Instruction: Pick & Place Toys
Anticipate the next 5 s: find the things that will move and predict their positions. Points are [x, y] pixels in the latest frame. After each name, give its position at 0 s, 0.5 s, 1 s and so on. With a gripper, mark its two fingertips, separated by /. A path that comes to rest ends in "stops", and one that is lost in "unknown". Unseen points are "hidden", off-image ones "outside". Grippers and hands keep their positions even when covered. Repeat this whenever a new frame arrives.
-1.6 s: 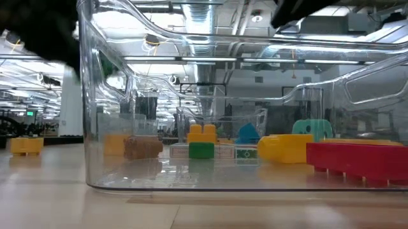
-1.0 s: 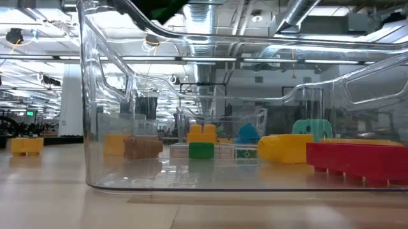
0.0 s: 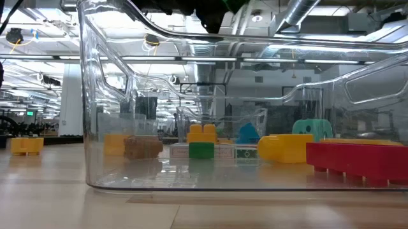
long green building block: [235, 1] hidden hidden hidden [273, 11] [318, 22] [329, 26] [328, 37] [334, 89] [355, 144] [355, 144]
robot's right gripper: outside outside outside outside [269, 1]/outside [331, 8]/[312, 13] [331, 16]/[313, 22] [332, 17]/[313, 23] [334, 16]/[309, 24] [329, 18]/[304, 26] [288, 64]/[281, 63]

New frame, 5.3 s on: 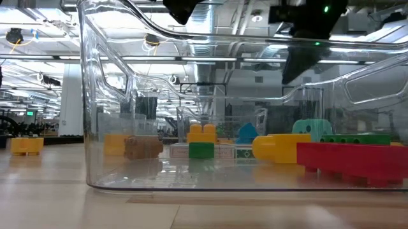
robot's right gripper: [283, 85]/[284, 78] [289, 93]/[293, 90] [301, 81]/[311, 84] [299, 100]/[312, 102] [300, 112]/[312, 112] [298, 108]/[310, 110] [299, 102]/[310, 105] [296, 99]/[308, 104] [294, 96]/[307, 100] [293, 96]/[313, 103] [297, 99]/[319, 104]

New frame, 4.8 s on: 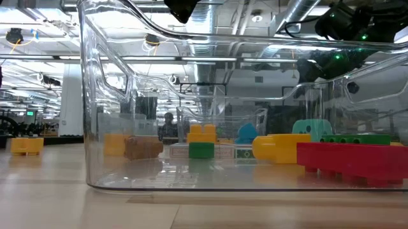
robot's right gripper: [294, 97]/[314, 104] [299, 102]/[320, 106] [301, 103]/[322, 106] [302, 109]/[324, 111] [301, 123]/[323, 121] [300, 120]/[323, 119] [302, 121]/[325, 121] stops

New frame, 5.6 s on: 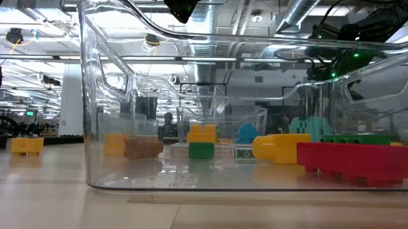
teal die: [310, 132] [279, 100] [250, 78] [234, 97] [232, 96] [233, 101] [239, 119] [243, 131] stops
robot's right gripper: [300, 119]/[321, 121] [280, 70]/[296, 82] [244, 64]/[259, 77] [229, 82]/[245, 91] [228, 80]/[244, 90] [228, 82]/[246, 92] [230, 85]/[250, 95] [230, 85]/[250, 96] [242, 75]/[260, 87] [248, 52]/[264, 69] [268, 35]/[277, 60]

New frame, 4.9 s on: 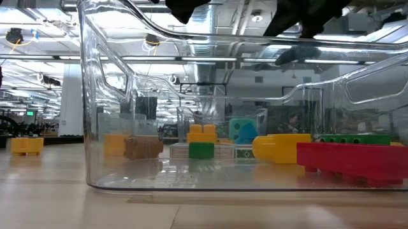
robot's right gripper: [263, 42]/[275, 64] outside/[292, 29] outside outside outside outside outside outside outside outside outside

